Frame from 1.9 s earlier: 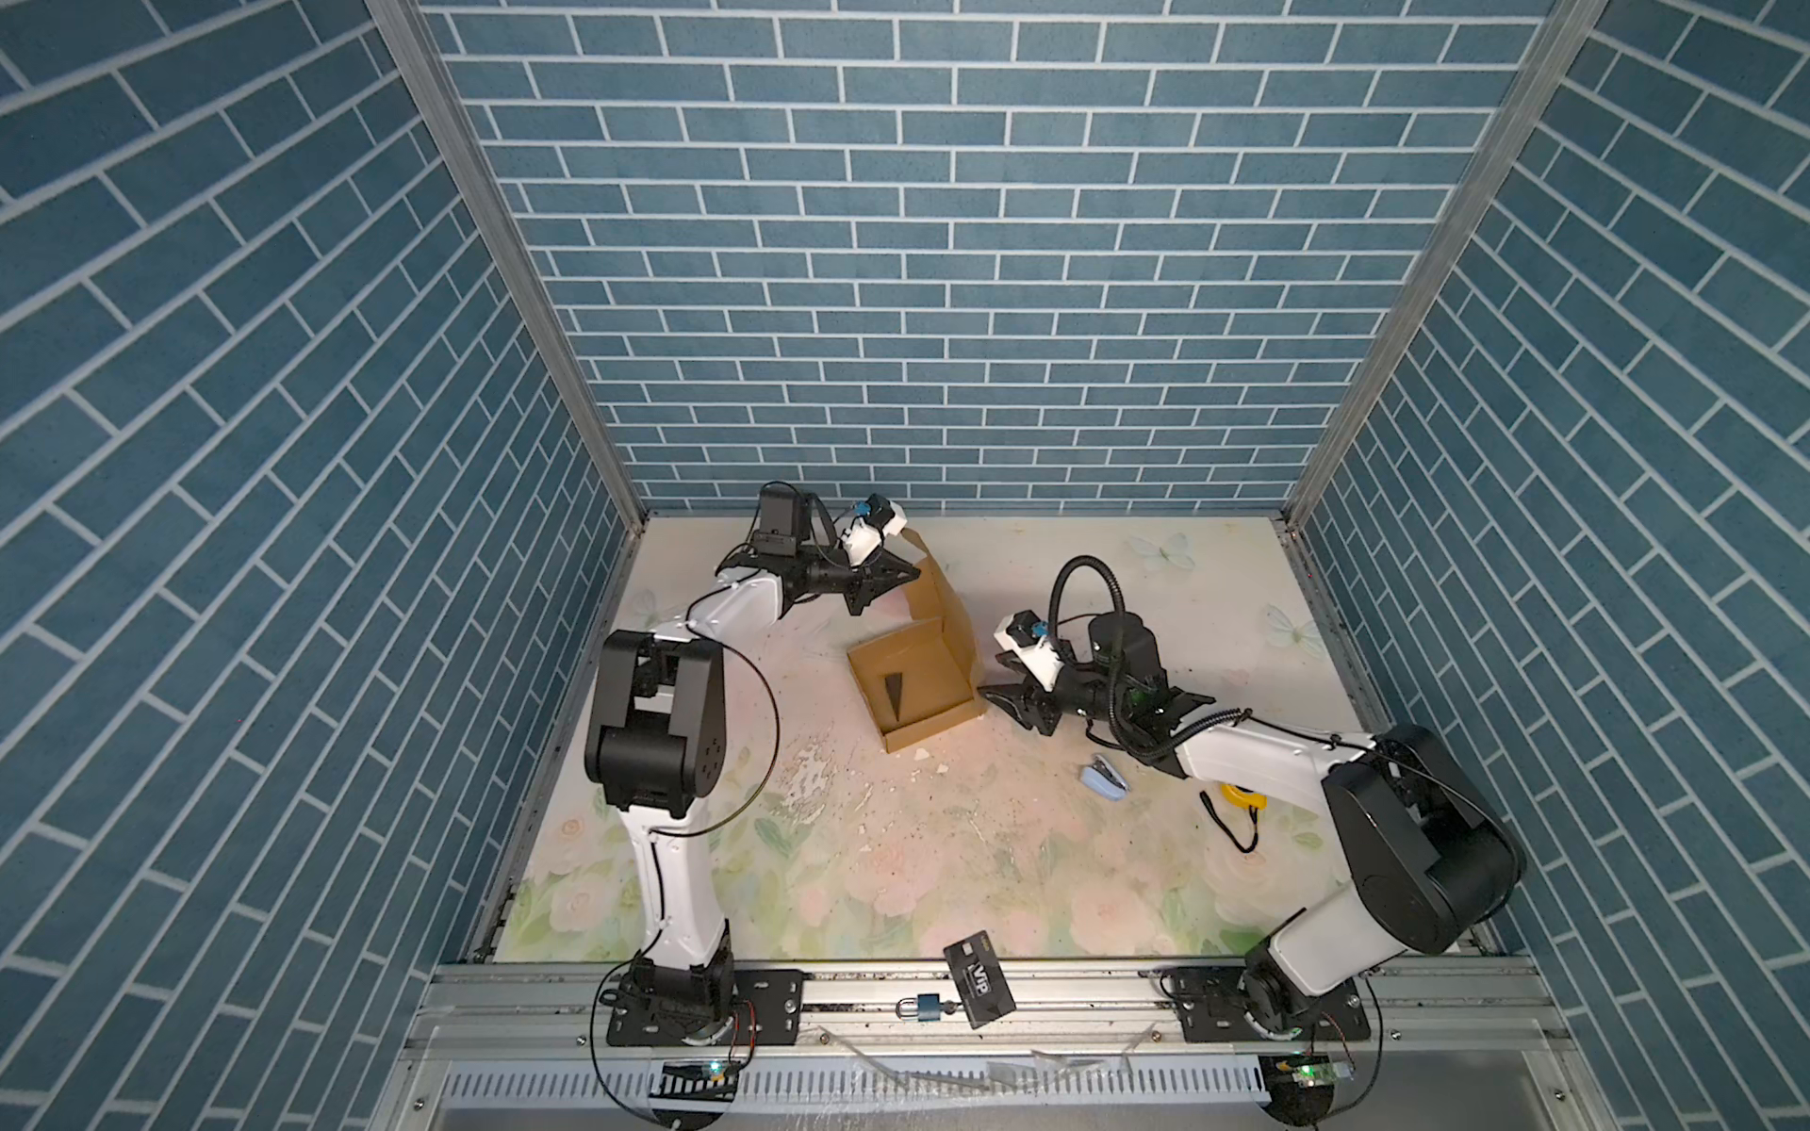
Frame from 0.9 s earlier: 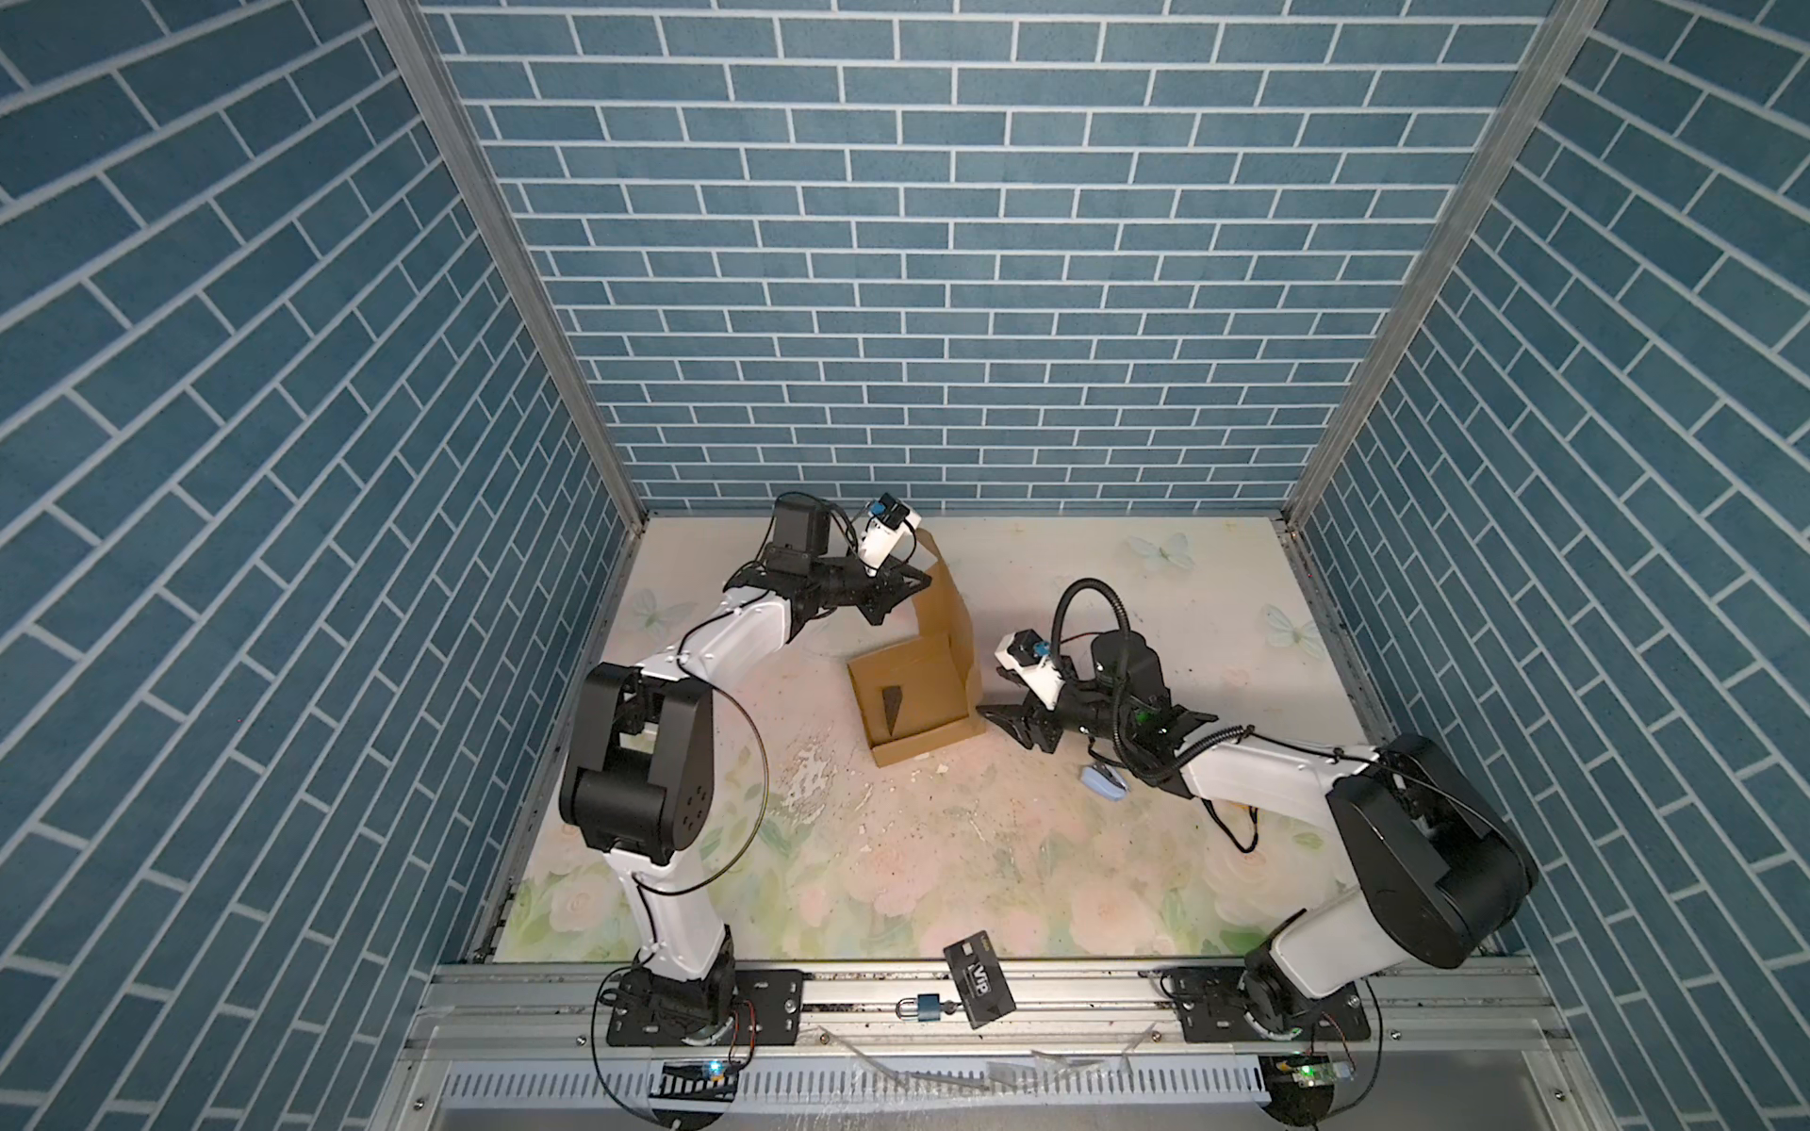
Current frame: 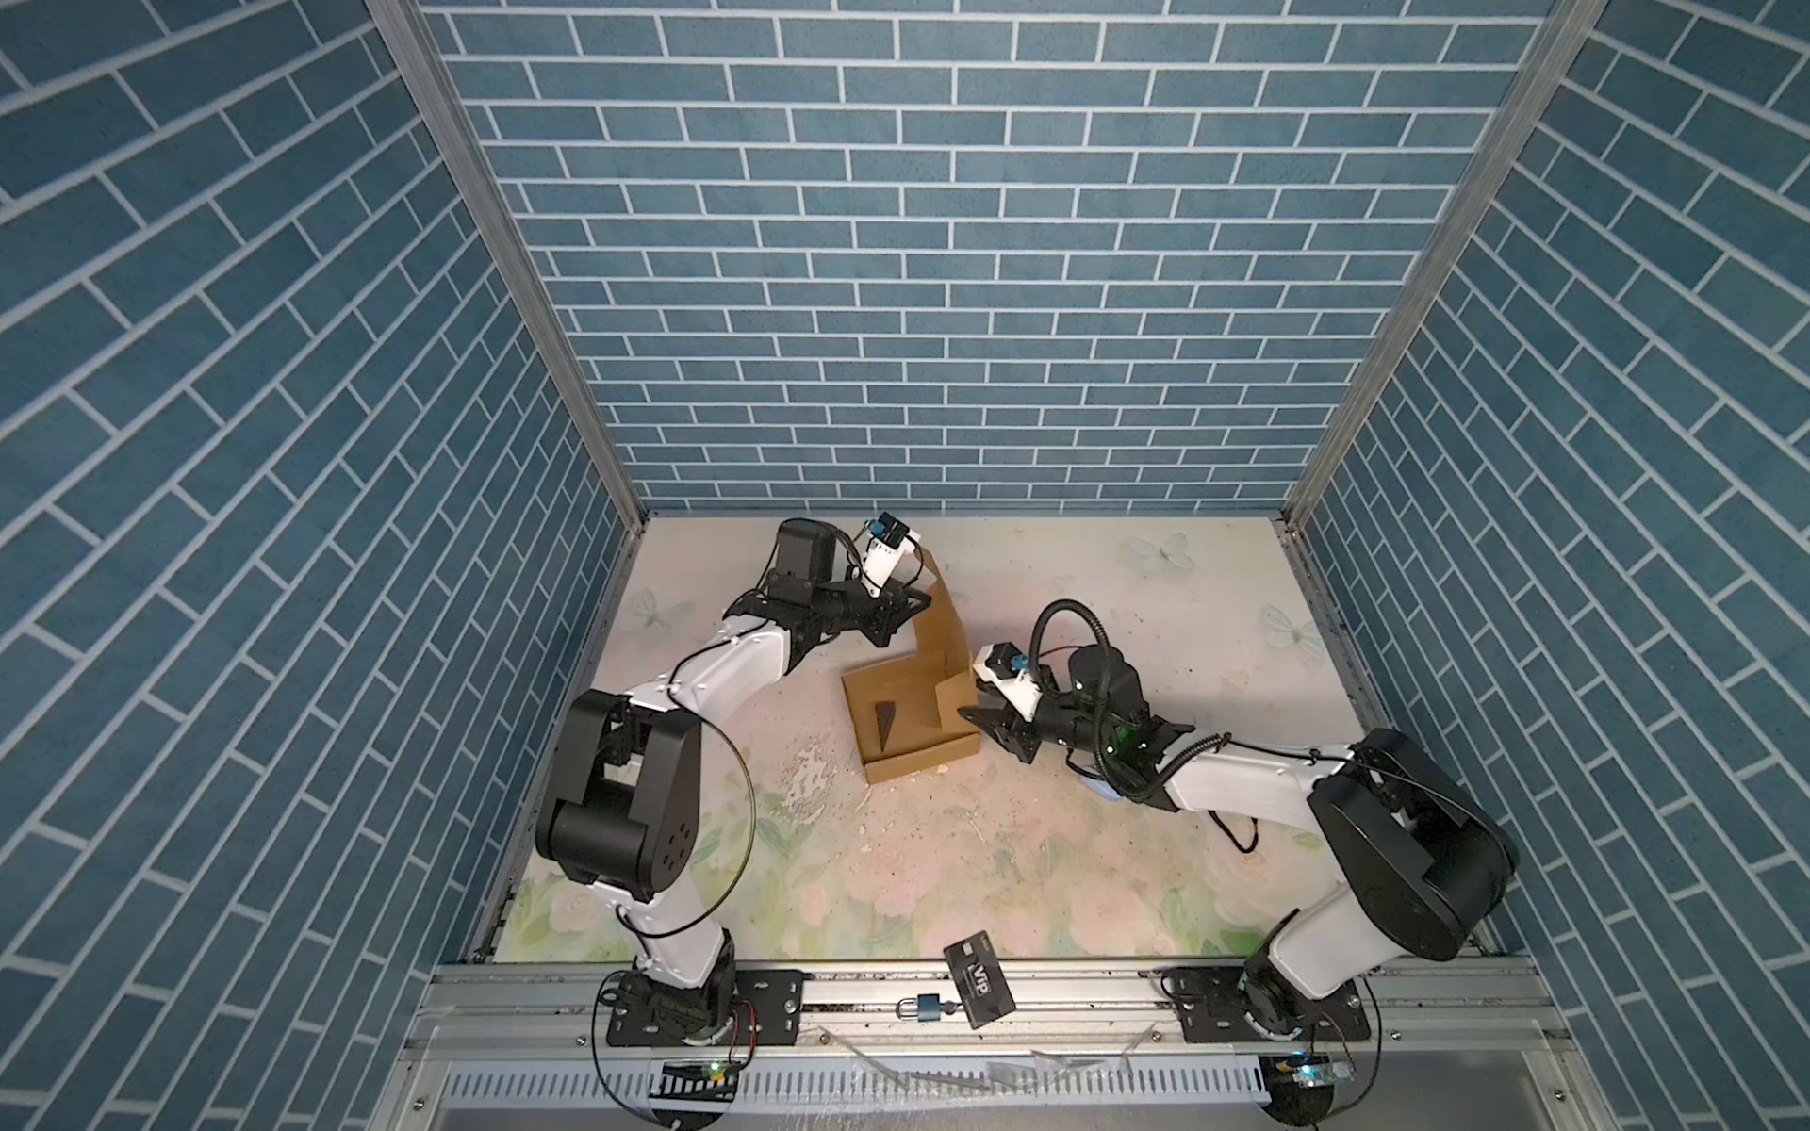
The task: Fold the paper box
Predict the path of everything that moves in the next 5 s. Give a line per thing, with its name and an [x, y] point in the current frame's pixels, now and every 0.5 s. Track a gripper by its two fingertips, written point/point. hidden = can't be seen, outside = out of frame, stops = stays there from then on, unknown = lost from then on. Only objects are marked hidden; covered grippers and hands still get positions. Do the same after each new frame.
brown cardboard box: [914, 687] [908, 693] [902, 696] [897, 693] [891, 691] [883, 689] [877, 687] [876, 688] [874, 692] [874, 695] [885, 702]
left gripper: [931, 597]/[928, 605] [914, 605]/[911, 614] [888, 619]/[885, 628] [867, 637]/[866, 645] [847, 654]/[846, 663] [814, 669]/[814, 676] [790, 659]/[789, 665] [819, 669]/[817, 674] [825, 679]/[824, 685] [821, 688]/[821, 694] [838, 703]/[838, 709]
right gripper: [959, 710]/[976, 679] [950, 715]/[964, 687] [947, 724]/[956, 698] [935, 725]/[944, 701] [923, 726]/[932, 703] [916, 726]/[925, 703] [916, 724]/[925, 701] [915, 719]/[924, 696] [911, 707]/[922, 684] [870, 693]/[883, 672] [876, 706]/[887, 686]

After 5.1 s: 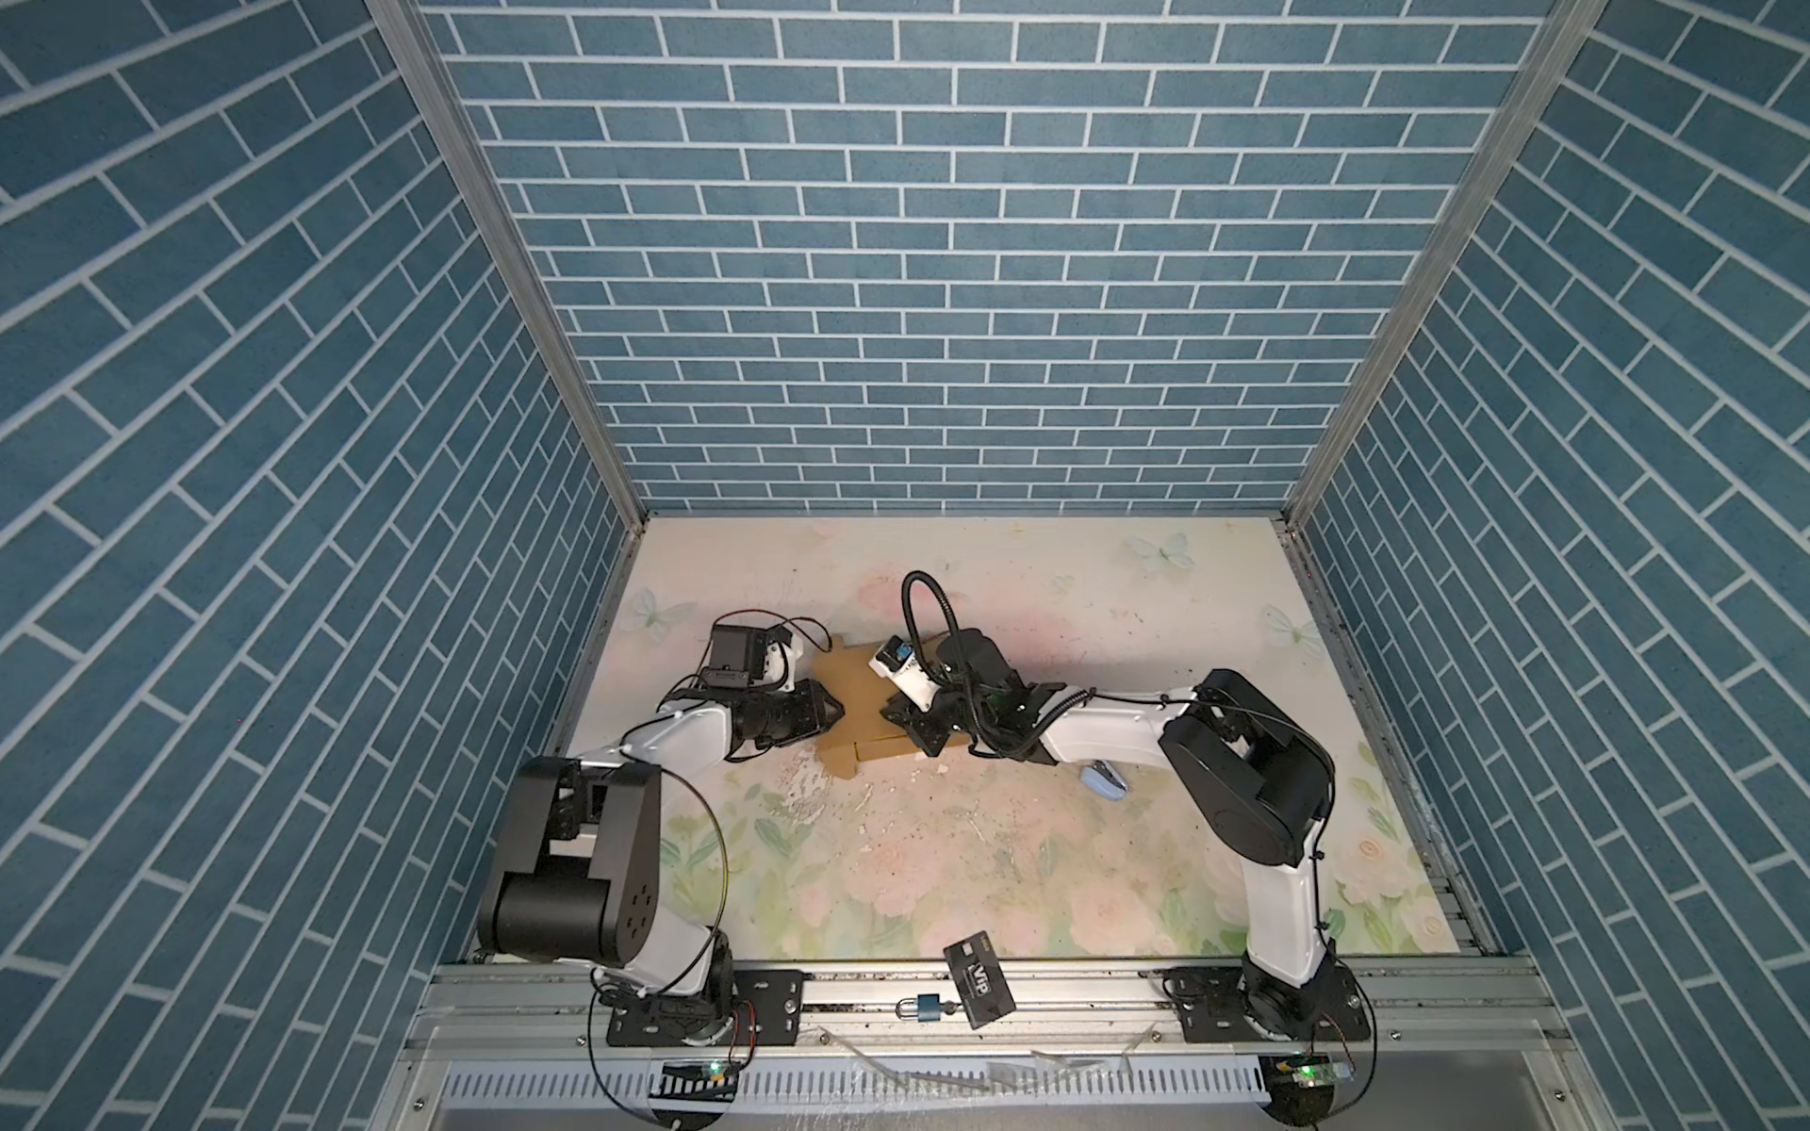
brown cardboard box: [888, 704] [931, 704] [938, 704] [940, 701] [939, 700] [939, 704] [939, 704] [939, 704] [934, 702] stops
left gripper: [843, 707]/[843, 713] [863, 704]/[863, 710] [892, 653]/[890, 661] [906, 662]/[903, 668] [905, 672]/[902, 678] [905, 681]/[902, 687] [904, 671]/[901, 676] [902, 679]/[899, 684] [894, 675]/[891, 681] [883, 671]/[880, 677] [879, 670]/[877, 676]
right gripper: [879, 710]/[891, 690] [970, 701]/[978, 687] [998, 727]/[1007, 716] [998, 730]/[1007, 722] [1005, 721]/[1013, 713] [1025, 710]/[1034, 705] [999, 743]/[1008, 731] [983, 760]/[995, 746] [1017, 744]/[1025, 730] [1024, 749]/[1028, 709] [1002, 748]/[1005, 683]

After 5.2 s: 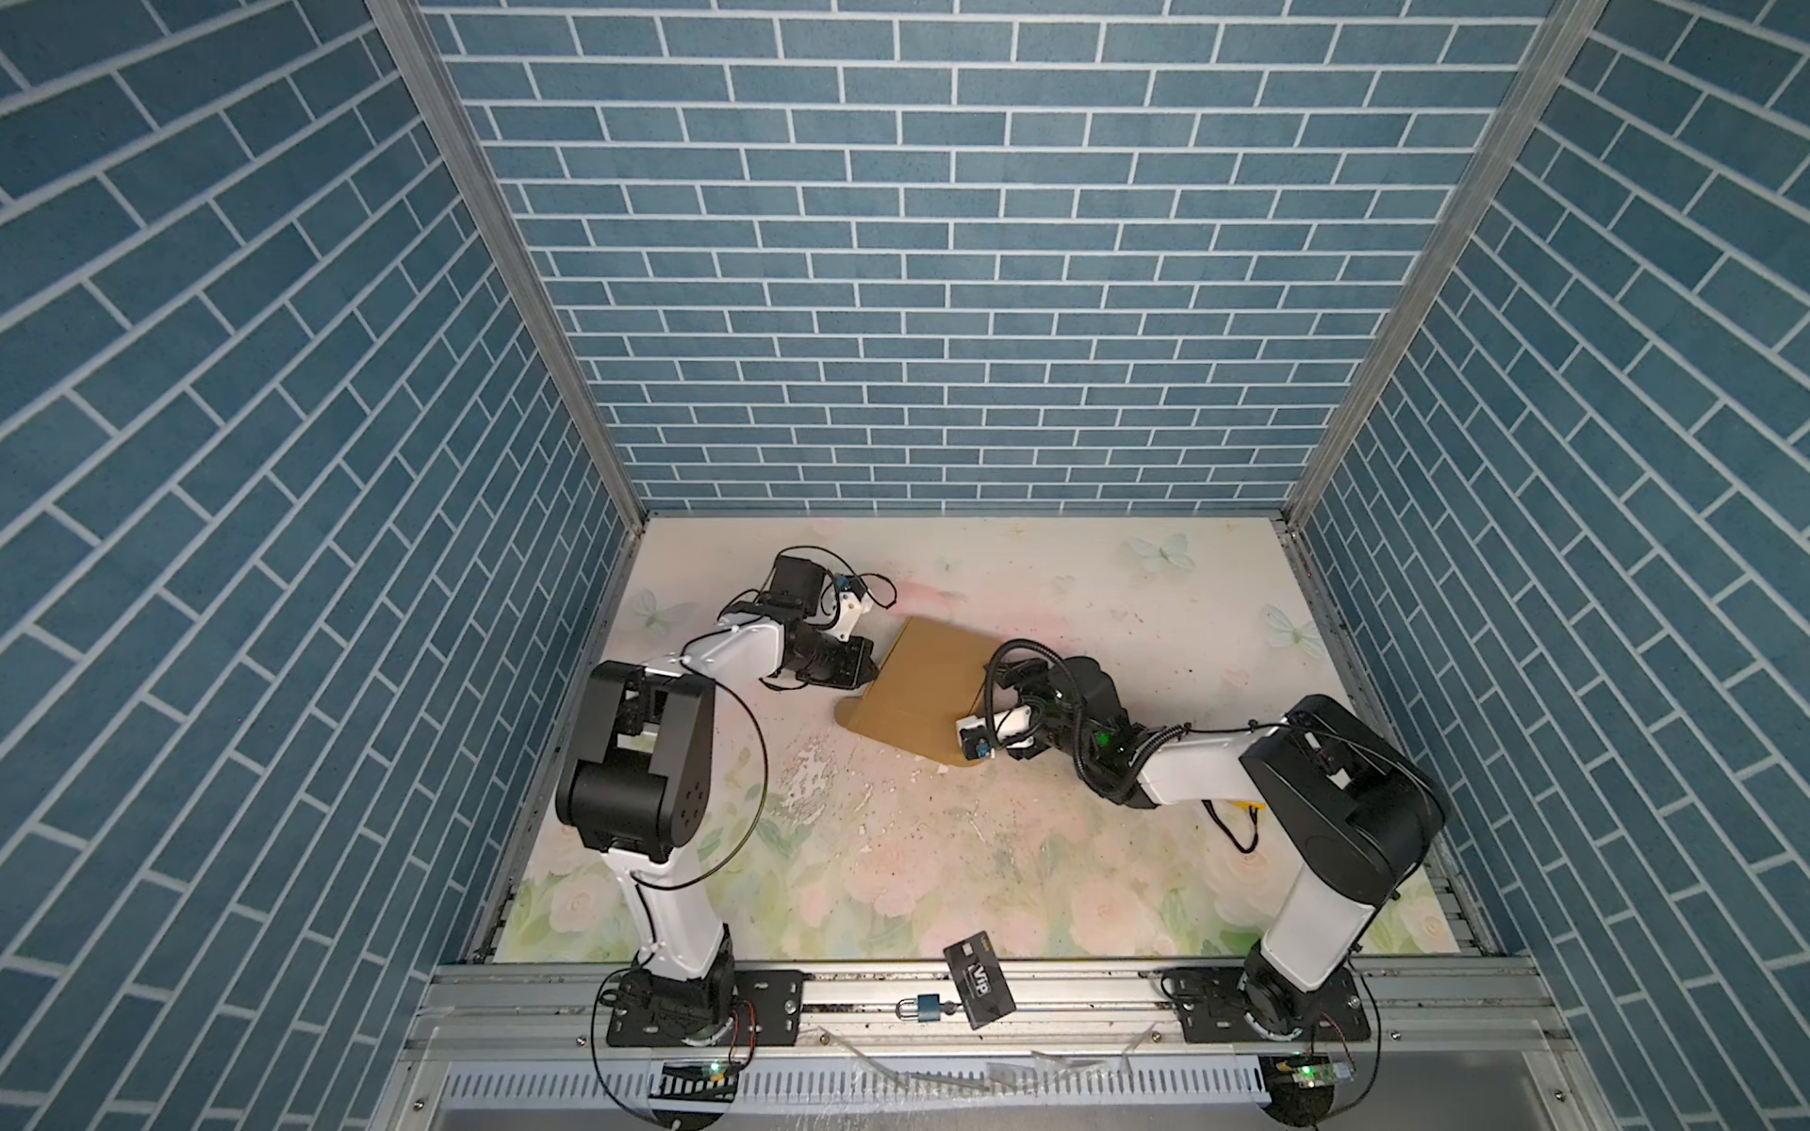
brown cardboard box: [928, 693] [925, 690] [922, 687] [917, 669] [916, 654] [916, 663] [922, 667] [930, 662] stops
left gripper: [879, 670]/[877, 676] [877, 670]/[874, 676] [874, 664]/[871, 670] [834, 647]/[831, 652] [804, 631]/[804, 637] [797, 628]/[795, 633] [803, 625]/[800, 631] [806, 625]/[803, 631] [806, 625]/[803, 631] [815, 628]/[814, 635] [832, 627]/[833, 640]
right gripper: [993, 741]/[995, 673] [981, 732]/[978, 667] [978, 727]/[970, 664] [976, 720]/[970, 662] [965, 704]/[976, 662] [949, 717]/[974, 676] [945, 726]/[976, 684] [937, 708]/[978, 666] [939, 691]/[986, 654] [950, 691]/[995, 653] [958, 696]/[1000, 656]

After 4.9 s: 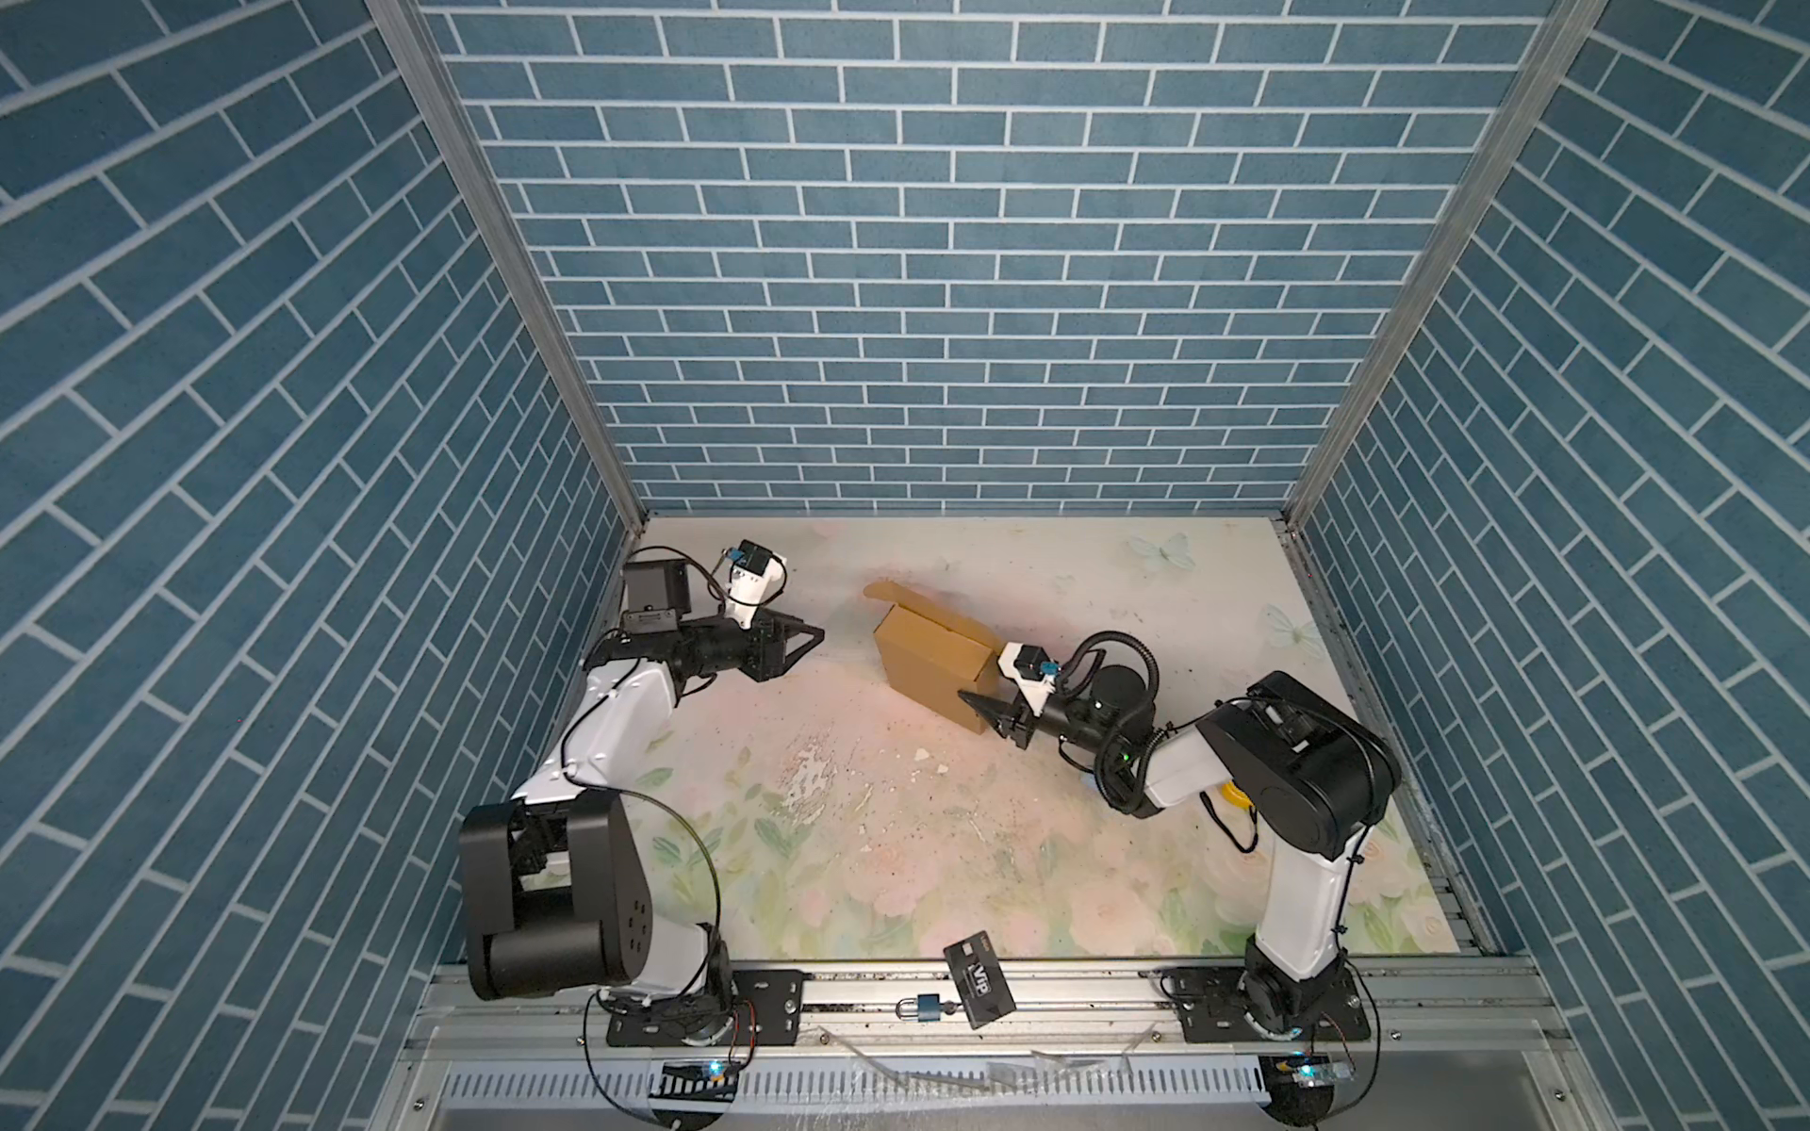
brown cardboard box: [939, 659] [934, 677] [932, 686] stops
left gripper: [823, 631]/[823, 639] [868, 612]/[873, 644] [916, 618]/[919, 651] [932, 619]/[931, 642] [935, 626]/[933, 642] [933, 632]/[933, 643] stops
right gripper: [959, 693]/[1001, 653] [954, 709]/[996, 669] [950, 710]/[993, 670] [950, 710]/[993, 670] [957, 717]/[990, 676] [980, 727]/[1003, 687] [1019, 701]/[1042, 665] [1033, 659]/[1057, 626] [1015, 673]/[1034, 641] [999, 688]/[1013, 657] [1022, 654]/[1031, 629]

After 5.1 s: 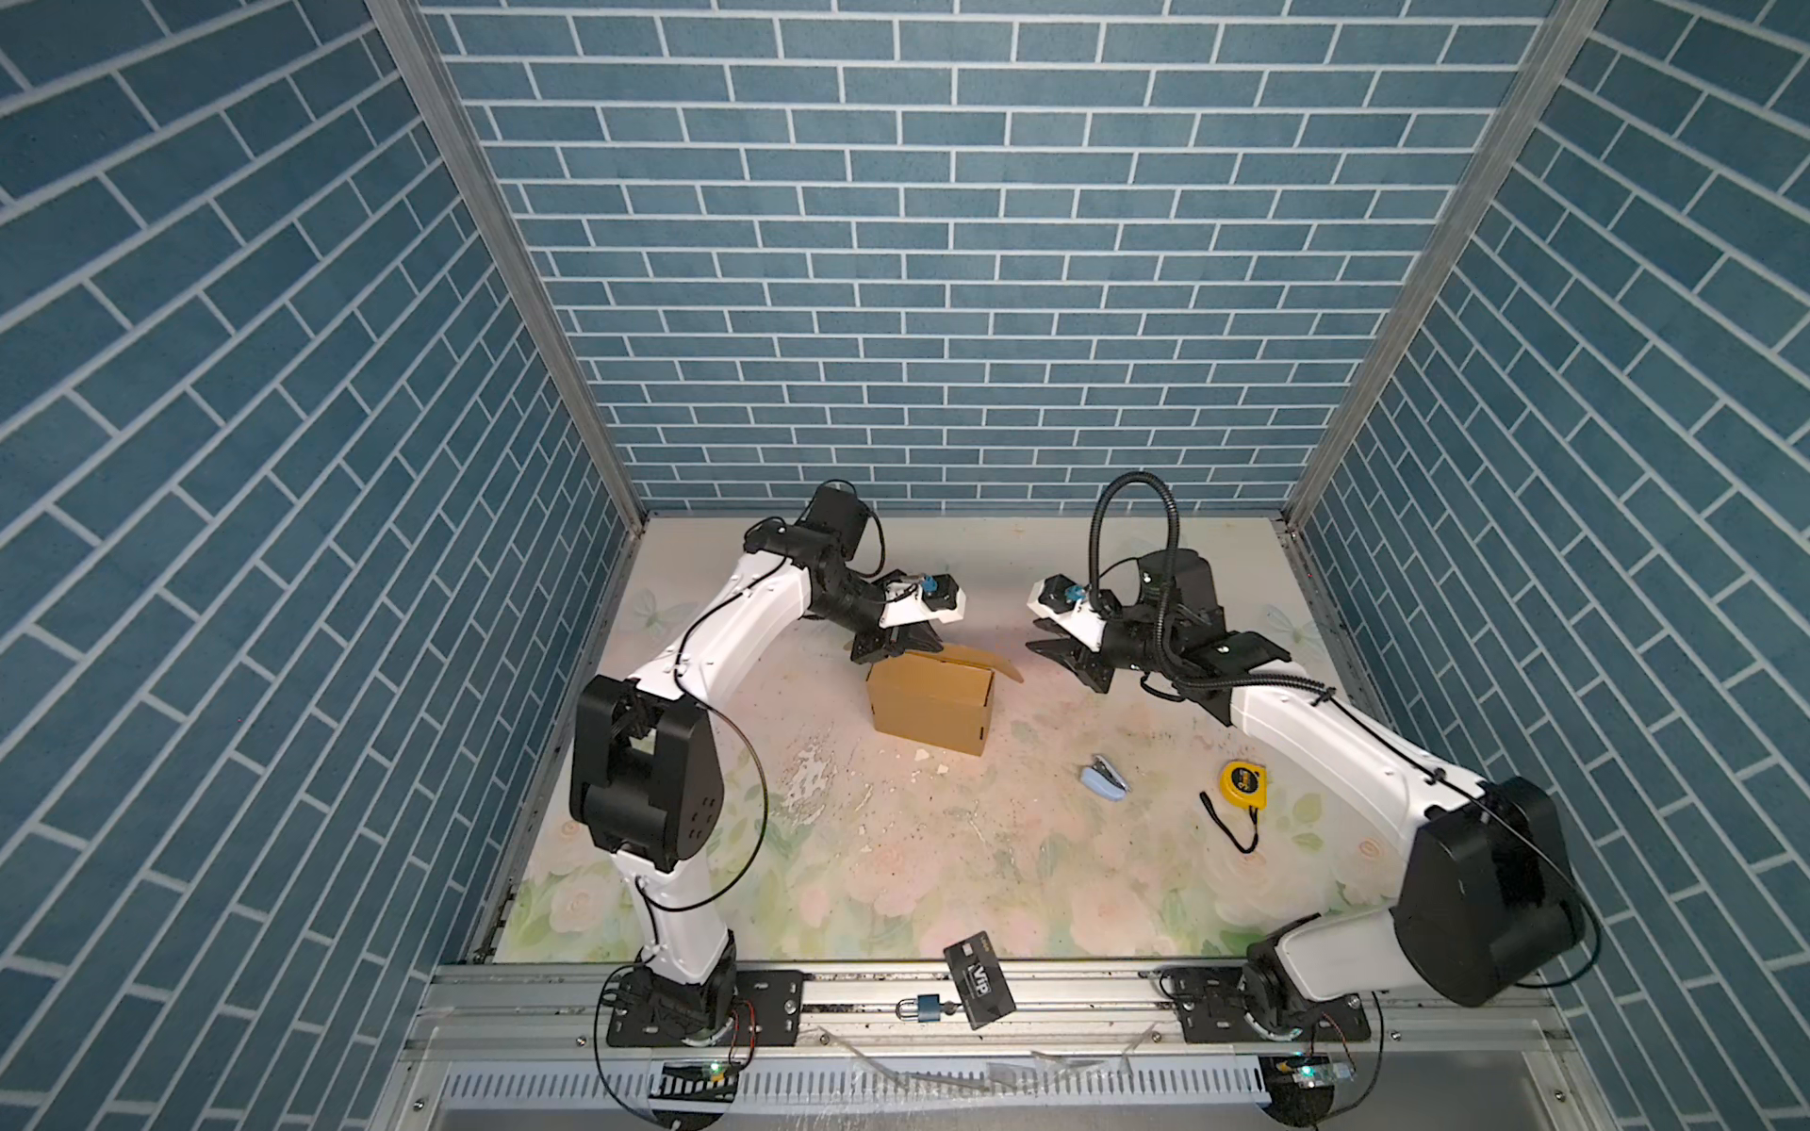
left gripper: [942, 639]/[939, 650] [942, 639]/[939, 650] [942, 639]/[939, 650] [942, 639]/[939, 650] [943, 640]/[940, 651] [945, 642]/[943, 653] [945, 643]/[945, 655] [945, 649]/[945, 665] [943, 641]/[941, 667] [891, 633]/[897, 662] [853, 634]/[863, 654]
right gripper: [1027, 645]/[1035, 622] [993, 679]/[998, 656] [991, 677]/[996, 658] [991, 679]/[997, 662] stops

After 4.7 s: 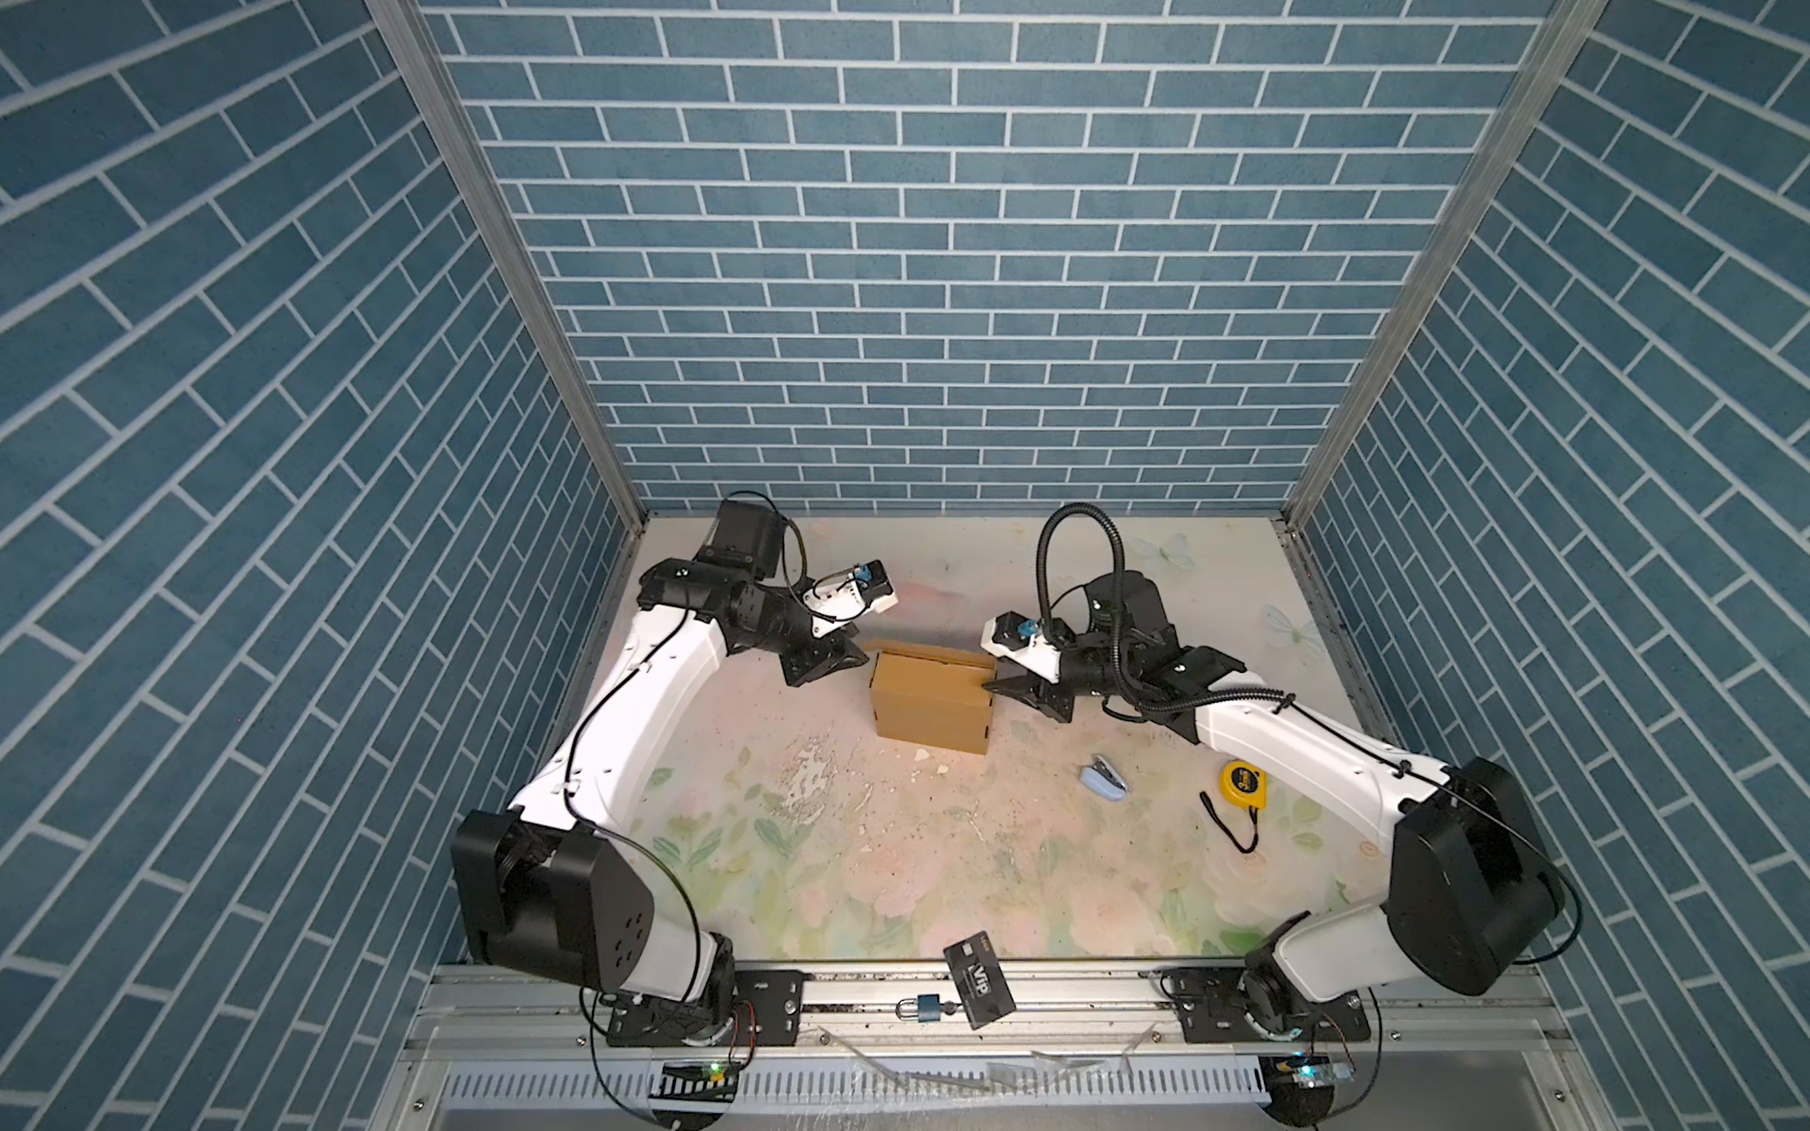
left gripper: [857, 631]/[868, 659] [851, 636]/[860, 650] [859, 638]/[866, 650] [866, 639]/[870, 649] [871, 639]/[874, 647] [879, 639]/[879, 645] stops

